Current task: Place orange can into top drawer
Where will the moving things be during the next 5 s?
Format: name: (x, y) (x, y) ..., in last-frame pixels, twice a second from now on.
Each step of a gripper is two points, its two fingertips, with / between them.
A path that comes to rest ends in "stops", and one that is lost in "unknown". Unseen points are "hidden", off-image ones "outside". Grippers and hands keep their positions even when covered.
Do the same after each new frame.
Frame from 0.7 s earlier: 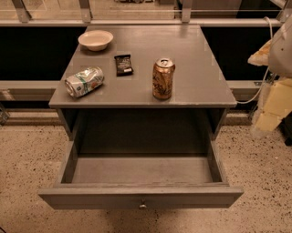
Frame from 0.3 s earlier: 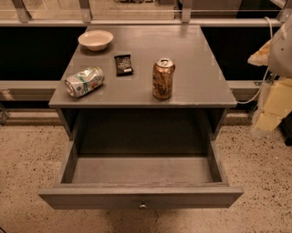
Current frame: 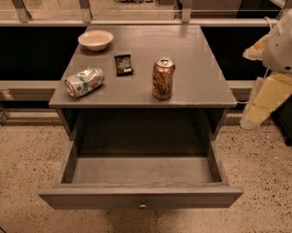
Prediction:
orange can: (163, 79) (163, 79) (163, 79) (163, 79) (163, 79) (163, 79) (163, 79) (155, 82) (148, 86) (143, 90) (145, 96)
robot gripper: (245, 126)/(244, 55) (203, 98)/(212, 39) (184, 89)/(197, 36) (177, 90)/(191, 38) (170, 91)/(185, 41) (160, 92)/(175, 48) (151, 88)/(164, 54) (146, 89)/(155, 59) (141, 89)/(146, 64) (139, 92)/(141, 70) (142, 99)/(142, 75)

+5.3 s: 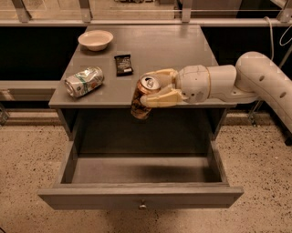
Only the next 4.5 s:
orange can: (145, 97) (150, 115) (153, 126) (161, 142) (166, 154) (168, 159) (167, 159) (167, 159) (173, 161) (171, 160)
robot gripper: (142, 101)/(142, 76) (148, 119)/(147, 96) (151, 131)/(150, 108) (158, 147)/(156, 125) (164, 158)/(162, 137) (165, 163)/(164, 142) (165, 165)/(164, 143) (164, 165)/(163, 143) (167, 176)/(166, 135) (181, 176)/(175, 120)

